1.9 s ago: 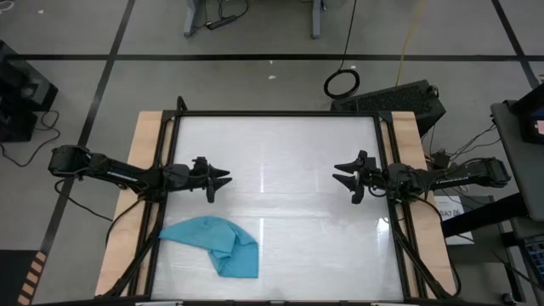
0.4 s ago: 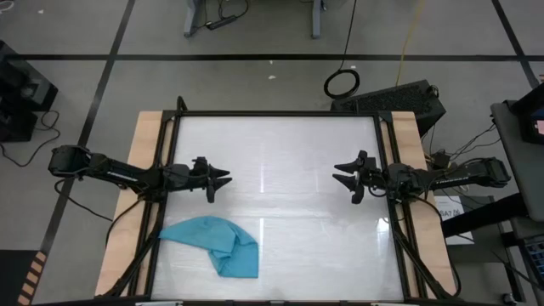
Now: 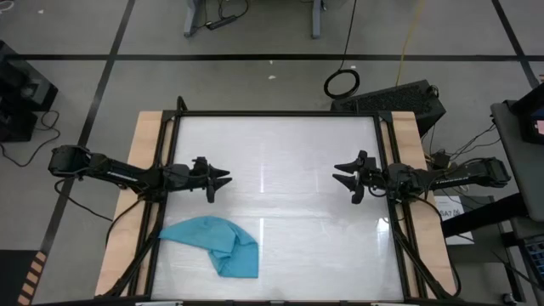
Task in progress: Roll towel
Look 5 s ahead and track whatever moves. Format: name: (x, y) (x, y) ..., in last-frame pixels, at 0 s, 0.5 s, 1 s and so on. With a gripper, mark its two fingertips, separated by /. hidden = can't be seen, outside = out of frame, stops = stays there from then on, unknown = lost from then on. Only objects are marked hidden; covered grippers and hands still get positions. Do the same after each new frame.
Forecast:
blue towel: (220, 243) (220, 243) (220, 243) (220, 243) (220, 243) (220, 243) (220, 243) (220, 243) (222, 245) (238, 243) (257, 239)
robot's right gripper: (332, 174)/(334, 167) (332, 174)/(334, 167) (332, 174)/(334, 167) (332, 181)/(332, 173) (311, 196)/(306, 175) (277, 244)/(267, 226) (265, 267)/(255, 253) (256, 272)/(247, 259) (257, 266)/(253, 260) (273, 250)/(273, 250) (291, 237)/(291, 237)

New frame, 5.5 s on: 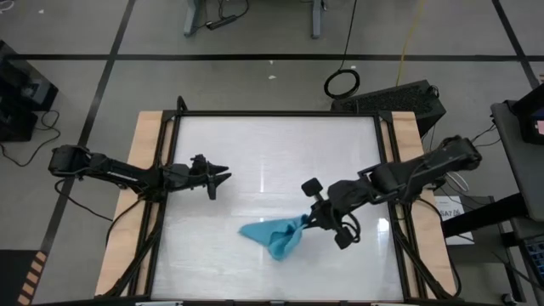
blue towel: (277, 235) (285, 232) (288, 219) (290, 206) (290, 205) (291, 205) (289, 204) (289, 201) (290, 197) (291, 194) (292, 200)
robot's left gripper: (229, 169)/(232, 175) (232, 158)/(235, 164) (266, 188)/(265, 197) (277, 207)/(278, 217) (273, 208)/(276, 216) (282, 212)/(284, 218) (277, 208)/(277, 209) (251, 156)/(251, 157) (245, 152)/(245, 153) (255, 212)/(255, 212) (263, 236)/(263, 236)
robot's right gripper: (304, 226)/(304, 226) (308, 217)/(308, 217) (302, 189)/(302, 189) (303, 178)/(303, 178) (303, 178)/(303, 178) (303, 178)/(303, 178) (308, 184)/(308, 184) (313, 155)/(313, 155) (319, 157)/(319, 157) (313, 222)/(313, 222) (323, 244)/(318, 230)

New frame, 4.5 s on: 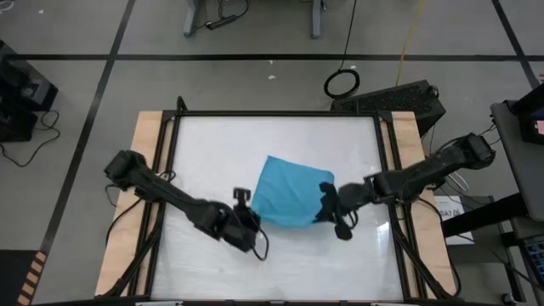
blue towel: (291, 194) (292, 200) (294, 207) (294, 205) (296, 205) (298, 205) (297, 199) (297, 194) stops
robot's left gripper: (255, 212)/(255, 212) (263, 236)/(263, 236) (265, 234)/(265, 234) (265, 234)/(265, 234) (262, 235)/(262, 235) (264, 228)/(264, 229) (263, 206)/(263, 207) (268, 180)/(268, 180) (274, 159)/(273, 168) (269, 190)/(269, 200) (274, 200)/(273, 210)
robot's right gripper: (313, 222)/(313, 222) (323, 244)/(318, 230) (317, 266)/(312, 256) (308, 256)/(306, 251) (306, 252)/(306, 252) (313, 239)/(313, 239) (319, 212)/(319, 212) (320, 188)/(320, 188) (329, 188)/(333, 180) (330, 199)/(332, 189) (325, 191)/(328, 184)

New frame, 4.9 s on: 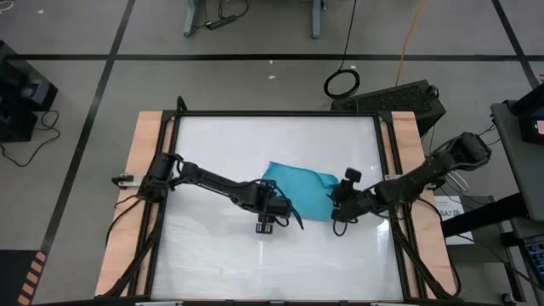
robot's left gripper: (274, 201)/(273, 212) (273, 200)/(273, 210) (273, 201)/(273, 212) (273, 202)/(272, 212) (272, 202)/(272, 213) (274, 196)/(274, 207) (277, 188)/(277, 198) (274, 187)/(275, 197) (270, 187)/(271, 197) (268, 185)/(269, 195) (264, 182)/(264, 192)
robot's right gripper: (327, 193)/(329, 186) (321, 184)/(324, 178) (323, 182)/(325, 177) (333, 176)/(333, 175) (336, 174)/(341, 167) (338, 196)/(341, 188) (339, 212)/(340, 206) (337, 210)/(339, 205) (333, 208)/(333, 208) (334, 223)/(334, 222) (330, 236)/(329, 228)

